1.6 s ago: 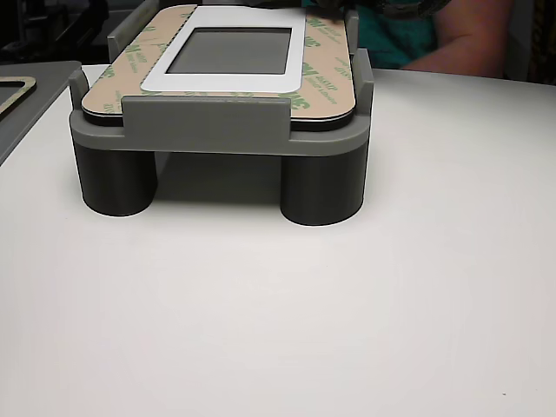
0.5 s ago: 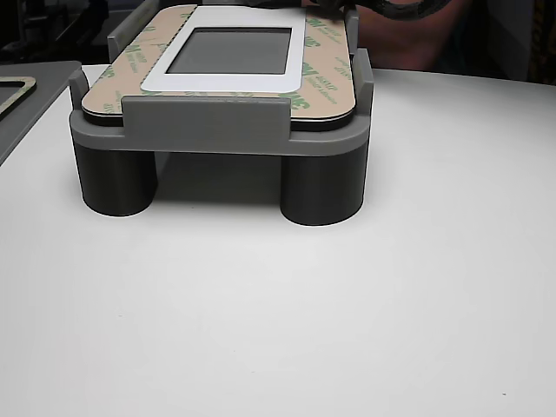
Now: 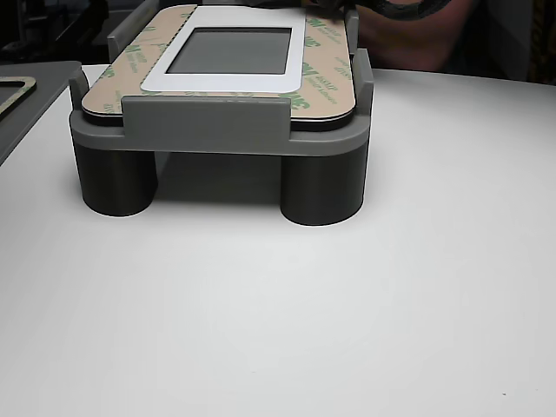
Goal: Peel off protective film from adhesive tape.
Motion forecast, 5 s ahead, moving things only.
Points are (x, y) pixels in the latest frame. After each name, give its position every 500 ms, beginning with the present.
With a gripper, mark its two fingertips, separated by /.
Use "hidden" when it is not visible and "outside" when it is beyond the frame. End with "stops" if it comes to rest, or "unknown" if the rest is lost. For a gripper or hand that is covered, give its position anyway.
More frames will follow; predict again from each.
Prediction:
left gripper: outside outside outside outside outside outside (196, 6)/(184, 3) (206, 9)/(188, 6) (214, 11)/(191, 9) (214, 14)/(191, 11) (214, 17)/(191, 13)

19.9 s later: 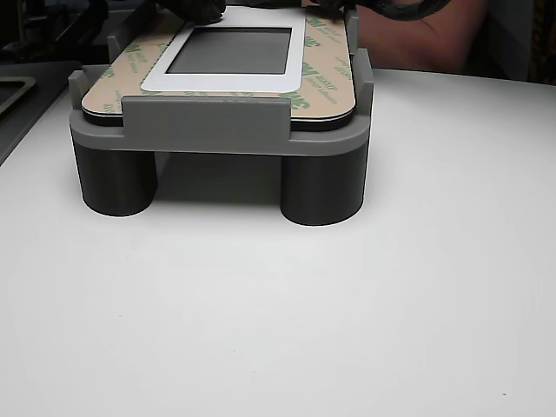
left gripper: (208, 23)/(188, 18) (207, 22)/(186, 18) (205, 22)/(184, 17) (204, 21)/(184, 16) (203, 19)/(184, 15) (203, 18)/(184, 14) (202, 17)/(183, 12) stops

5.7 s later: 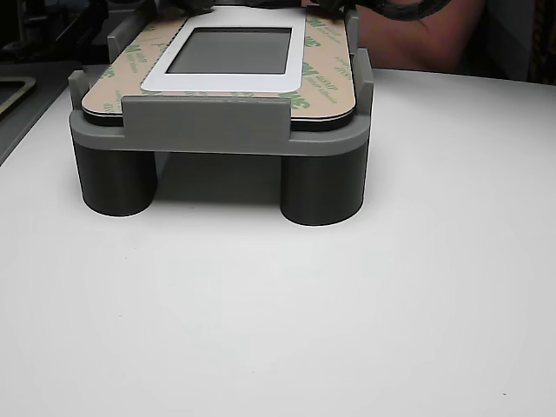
left gripper: (198, 14)/(182, 10) (198, 14)/(182, 10) (197, 15)/(182, 10) (197, 15)/(182, 10) (196, 15)/(181, 10) (195, 15)/(181, 10) (193, 16)/(179, 11) (192, 17)/(177, 12) (190, 16)/(176, 12) (187, 13)/(174, 9) (184, 9)/(173, 6)

